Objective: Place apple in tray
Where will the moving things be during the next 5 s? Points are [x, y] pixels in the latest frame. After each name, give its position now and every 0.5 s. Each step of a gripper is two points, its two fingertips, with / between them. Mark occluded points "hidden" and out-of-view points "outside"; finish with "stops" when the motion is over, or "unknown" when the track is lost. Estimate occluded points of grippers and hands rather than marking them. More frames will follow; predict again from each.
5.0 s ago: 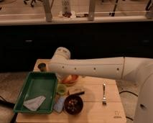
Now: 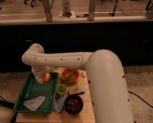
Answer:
red-yellow apple: [46, 77] [47, 77] [47, 78] [48, 78] [48, 78] [49, 78] [49, 78] [49, 78] [50, 78] stops
robot's right gripper: [45, 81]/[43, 84] [45, 81]/[43, 85] [46, 81]/[44, 84] [46, 82]/[45, 84] [47, 82]/[46, 84] [47, 83]/[46, 84] [48, 83]/[47, 85] [48, 83]/[47, 85] [48, 84]/[48, 86] stops

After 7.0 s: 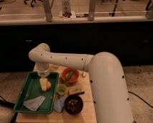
red-yellow apple: [47, 85] [43, 85] [41, 85] stops

